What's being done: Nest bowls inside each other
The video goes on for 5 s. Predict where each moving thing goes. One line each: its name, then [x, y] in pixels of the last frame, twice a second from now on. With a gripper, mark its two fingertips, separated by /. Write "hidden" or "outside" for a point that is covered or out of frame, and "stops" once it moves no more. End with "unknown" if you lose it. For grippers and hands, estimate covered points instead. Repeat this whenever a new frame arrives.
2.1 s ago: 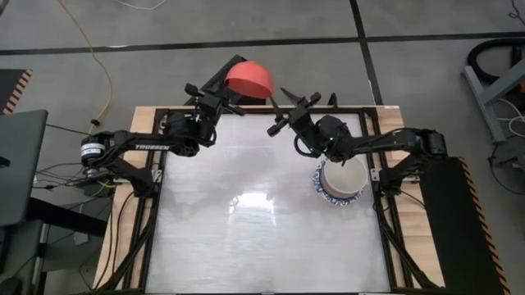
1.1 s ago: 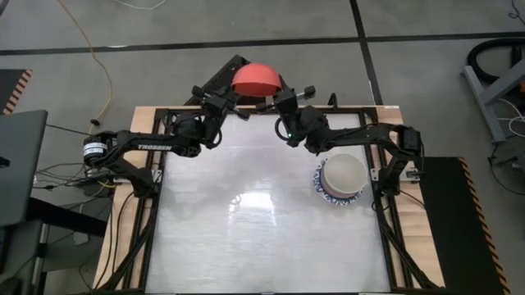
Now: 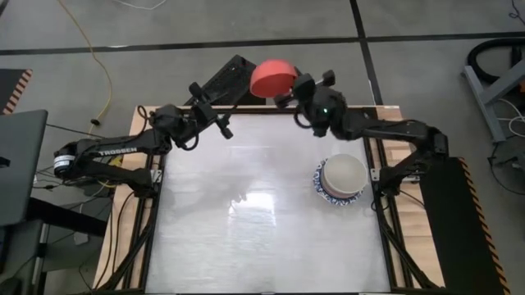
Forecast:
red bowl: [273, 79] [311, 71] [328, 102] [346, 132] [354, 155] [350, 164] [348, 167] [348, 170] stops
robot's left gripper: [231, 89]/[239, 101] [237, 110]/[243, 121] [243, 131]/[246, 143] [243, 144]/[244, 156] [244, 147]/[245, 159] [243, 148]/[243, 161] [242, 149]/[243, 161] [241, 150]/[242, 162] [242, 153]/[242, 166] [232, 156]/[230, 169] [201, 159]/[197, 173]
robot's right gripper: [292, 70]/[292, 70] [325, 62]/[325, 62] [349, 101]/[349, 101] [359, 137]/[359, 137] [365, 159]/[365, 159] [358, 166]/[358, 166] [358, 165]/[360, 165] [358, 166]/[363, 165] [360, 166]/[367, 164] [356, 145]/[360, 141] [356, 141]/[354, 134]

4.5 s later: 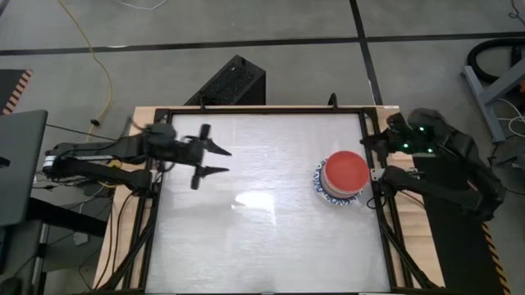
robot's left gripper: [232, 156]/[230, 169] [201, 159]/[197, 173] [200, 178]/[191, 191] [202, 181]/[193, 193] [199, 176]/[190, 188] [204, 180]/[195, 190] [203, 186]/[193, 195] [197, 193]/[186, 201] [198, 196]/[187, 204] [193, 202]/[182, 209] [198, 198]/[188, 206]
robot's right gripper: [356, 145]/[360, 141] [356, 141]/[354, 134] [337, 177]/[332, 169] [334, 179]/[333, 170] [368, 160]/[364, 151] [354, 176]/[350, 166] [348, 185]/[345, 175] [352, 201]/[347, 192] [348, 207]/[342, 198] stops

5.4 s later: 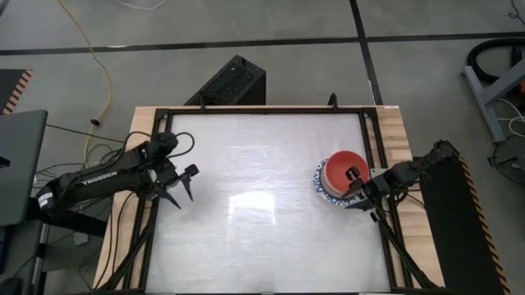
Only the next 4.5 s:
robot's left gripper: [193, 198]/[182, 206] [212, 165]/[210, 174] [206, 161]/[205, 170] stops

